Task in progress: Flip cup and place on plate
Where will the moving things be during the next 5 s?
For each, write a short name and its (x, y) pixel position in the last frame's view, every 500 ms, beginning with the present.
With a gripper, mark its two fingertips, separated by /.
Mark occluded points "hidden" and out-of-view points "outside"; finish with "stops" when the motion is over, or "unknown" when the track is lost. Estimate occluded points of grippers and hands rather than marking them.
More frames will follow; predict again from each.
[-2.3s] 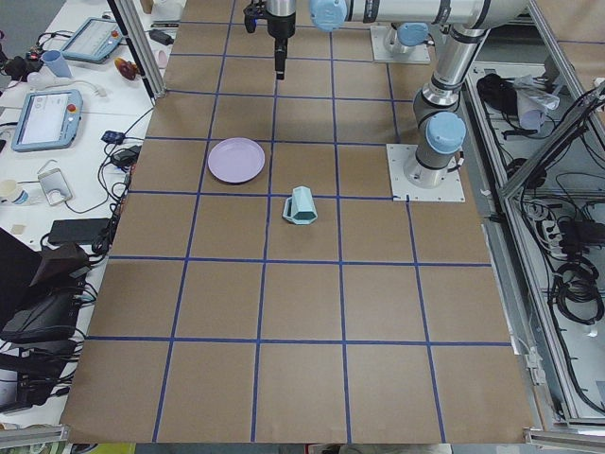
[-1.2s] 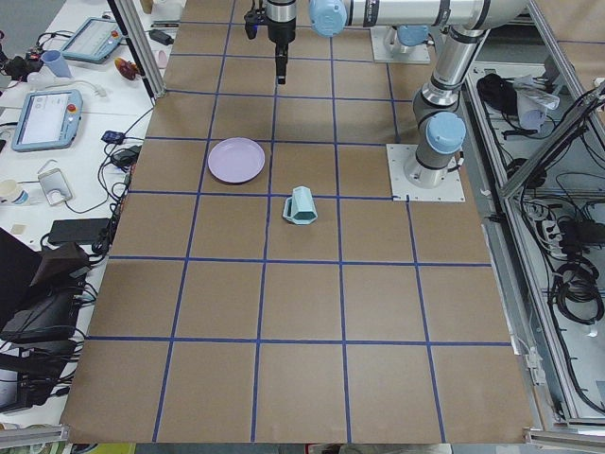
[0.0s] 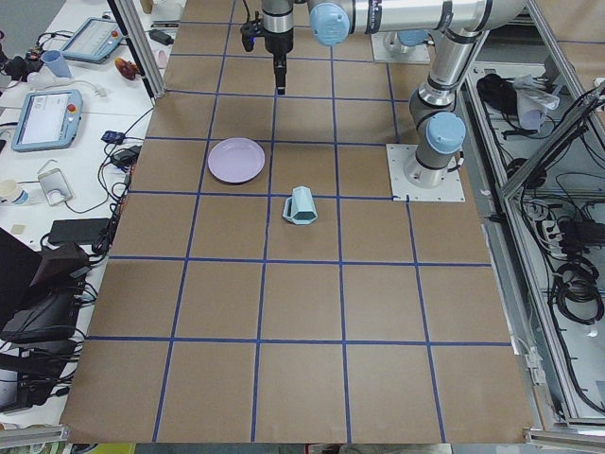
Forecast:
light teal faceted cup: (301, 206) (301, 206) (301, 206) (301, 206) (301, 206) (301, 206) hidden hidden hidden (290, 206) (275, 197)
robot's left gripper: (281, 95)/(281, 76) (277, 134)/(276, 110) (293, 190)/(291, 162) (306, 215)/(304, 187) (305, 223)/(303, 195) (302, 222)/(299, 195) (302, 221)/(299, 196) (299, 214)/(297, 197) (296, 209)/(294, 199) (285, 199)/(285, 196) (274, 189)/(274, 186)

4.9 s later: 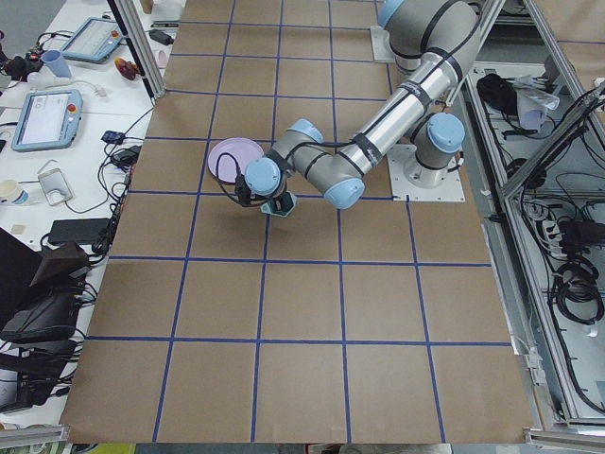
light teal faceted cup: (279, 201) (254, 178) (238, 161) (236, 153) stops
robot's left gripper: (277, 191)/(277, 189) (251, 167)/(251, 164) (236, 147)/(237, 144) (236, 140)/(236, 138) (240, 142)/(240, 140) (240, 145)/(240, 143) (240, 148)/(240, 137) (237, 140)/(239, 121) (239, 123)/(241, 104) (251, 104)/(252, 85) (262, 90)/(261, 71)

